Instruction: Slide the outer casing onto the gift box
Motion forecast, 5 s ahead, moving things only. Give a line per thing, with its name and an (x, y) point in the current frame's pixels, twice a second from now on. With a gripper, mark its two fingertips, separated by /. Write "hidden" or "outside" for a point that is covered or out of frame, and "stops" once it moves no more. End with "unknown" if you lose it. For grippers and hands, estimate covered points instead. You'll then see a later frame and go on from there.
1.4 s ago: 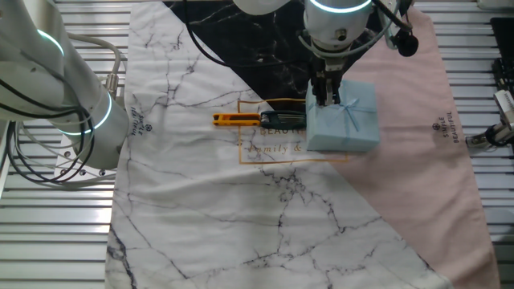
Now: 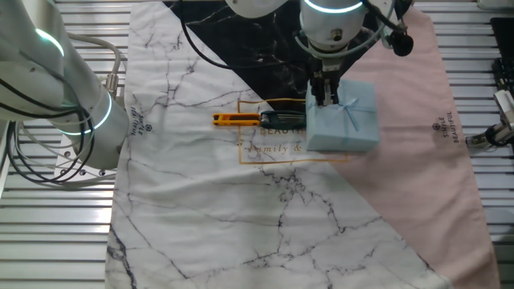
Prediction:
gripper: (321, 104)/(321, 104) (321, 104)/(321, 104) (319, 104)/(319, 104) (319, 104)/(319, 104) (318, 107)/(318, 107) (318, 109)/(318, 109) (320, 109)/(320, 109) (325, 107)/(325, 107) (344, 100)/(344, 100) (366, 87)/(366, 87) (367, 86)/(367, 86)

